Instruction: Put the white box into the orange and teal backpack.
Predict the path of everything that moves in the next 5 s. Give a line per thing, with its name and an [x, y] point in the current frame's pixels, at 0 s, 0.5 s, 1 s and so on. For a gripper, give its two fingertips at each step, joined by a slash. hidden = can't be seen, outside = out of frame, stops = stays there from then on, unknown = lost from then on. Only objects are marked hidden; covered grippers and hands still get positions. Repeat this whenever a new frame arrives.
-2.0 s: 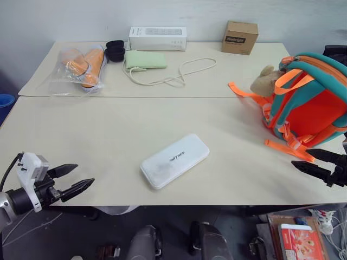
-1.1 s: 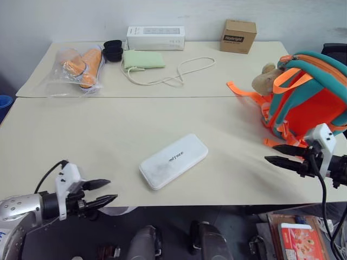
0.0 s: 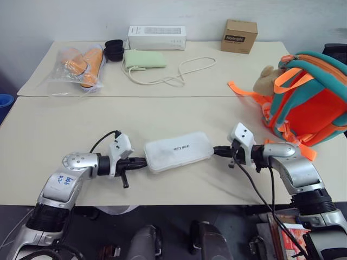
white plastic box: [179, 152] [173, 149] [173, 149] [176, 148] [176, 146] [176, 145] [163, 118] [166, 110] [155, 91] [151, 79] [163, 94]
orange and teal backpack: [309, 100] [309, 100] [309, 100] [309, 100] [309, 100] [309, 100] [307, 99] [311, 92] [277, 103] [245, 115] [250, 116]
beige plush keychain: [266, 82] [266, 82] [266, 82] [266, 82] [266, 82] [266, 82] [263, 82] [272, 69] [233, 95] [204, 124] [219, 126]
left gripper: [147, 160]/[148, 164] [132, 157]/[134, 158] [135, 150]/[138, 150] [146, 147]/[151, 144] [155, 145]/[161, 141] [156, 143]/[161, 139] [136, 120]/[140, 115] [140, 114]/[144, 109] [128, 97]/[133, 91] [124, 85]/[128, 80] [134, 88]/[140, 97]
right gripper: [214, 148]/[212, 151] [213, 153]/[211, 154] [215, 147]/[213, 149] [212, 144]/[210, 146] [212, 142]/[210, 145] [216, 140]/[214, 144] [298, 115]/[274, 124] [282, 89]/[261, 91] [268, 110]/[247, 120] [260, 133]/[239, 150] [263, 127]/[244, 143]

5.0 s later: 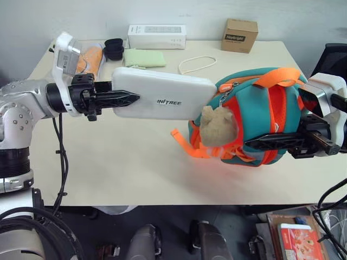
white plastic box: [163, 94] [186, 93] [198, 89] [199, 99] [211, 94] [217, 97] [220, 95] [228, 108] [240, 125] hidden hidden
orange and teal backpack: [250, 116] [257, 116] [264, 123] [266, 132] [268, 134] [275, 136] [281, 138] [285, 137] [279, 134] stops
beige plush keychain: [219, 126] [226, 128] [224, 126] [226, 141] [228, 140] [233, 135] [238, 129] [239, 134] [232, 136] [221, 133] [222, 126]
left gripper: [134, 88]/[140, 97] [159, 81]/[165, 95] [174, 77]/[179, 90] [176, 83]/[181, 98] [192, 74]/[199, 89] [196, 80]/[201, 95] [193, 79]/[200, 93] [204, 93]/[211, 107] [226, 111]/[231, 127] [227, 108]/[225, 130] [201, 92]/[198, 118]
right gripper: [263, 127]/[244, 143] [260, 126]/[241, 142] [261, 136]/[241, 154] [264, 142]/[245, 160] [264, 139]/[245, 156] [271, 140]/[251, 157] [280, 140]/[262, 158] [287, 140]/[268, 157] [277, 141]/[258, 157] [263, 144]/[244, 162] [260, 145]/[241, 163]

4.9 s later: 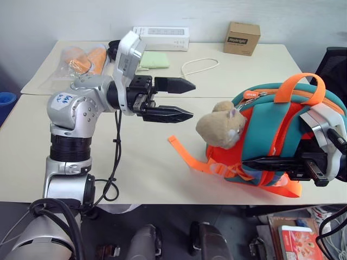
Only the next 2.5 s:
orange and teal backpack: [278, 134] [278, 135] [275, 135] [268, 133] [267, 129] [273, 132]
beige plush keychain: [221, 126] [225, 128] [212, 129] [182, 123] [188, 140] [193, 138]
left gripper: [196, 87]/[194, 115] [219, 109]/[216, 133] [210, 119]/[208, 130] [180, 118]/[179, 125] [182, 136]/[182, 143] [140, 117]/[145, 138]
right gripper: [261, 145]/[242, 162] [259, 146]/[240, 163] [260, 147]/[241, 164] [265, 149]/[247, 164] [263, 143]/[246, 157] [312, 144]/[304, 163]

